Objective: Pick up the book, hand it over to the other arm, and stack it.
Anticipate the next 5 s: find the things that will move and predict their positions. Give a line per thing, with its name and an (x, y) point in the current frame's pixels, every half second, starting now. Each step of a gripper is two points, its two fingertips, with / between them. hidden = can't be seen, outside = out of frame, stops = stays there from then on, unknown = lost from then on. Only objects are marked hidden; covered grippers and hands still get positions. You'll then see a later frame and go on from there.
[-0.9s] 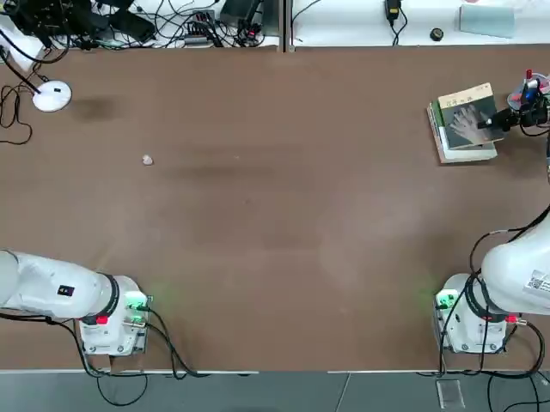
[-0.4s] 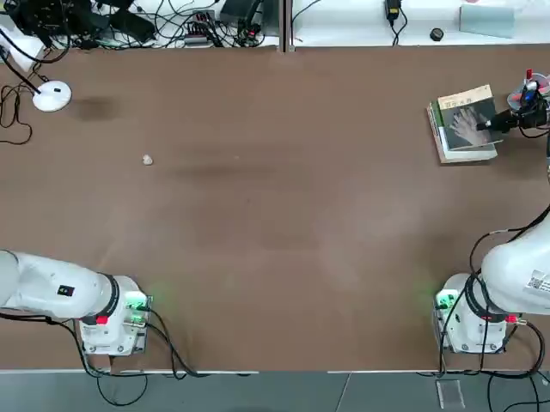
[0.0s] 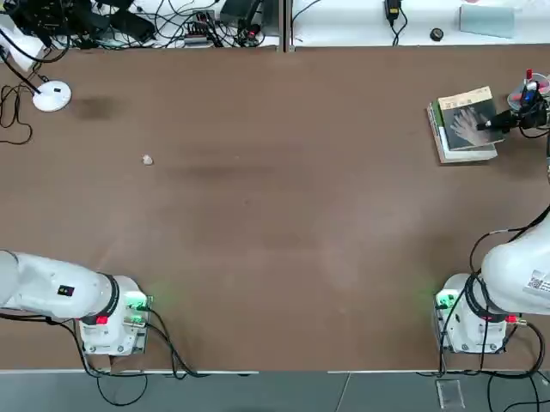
right gripper: (477, 126)/(479, 130) (479, 124)/(480, 131) (488, 119)/(486, 131) (497, 118)/(498, 130) (504, 106)/(506, 121) (493, 83)/(504, 95) (484, 64)/(506, 72) (471, 55)/(500, 59) (468, 45)/(501, 48) (474, 31)/(512, 33) (484, 20)/(525, 21)

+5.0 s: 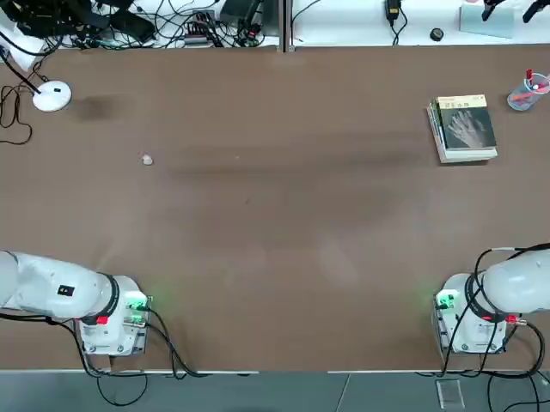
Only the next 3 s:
right gripper: (484, 20)/(525, 21) (481, 23)/(521, 25) (477, 26)/(516, 28) (473, 28)/(512, 31) stops

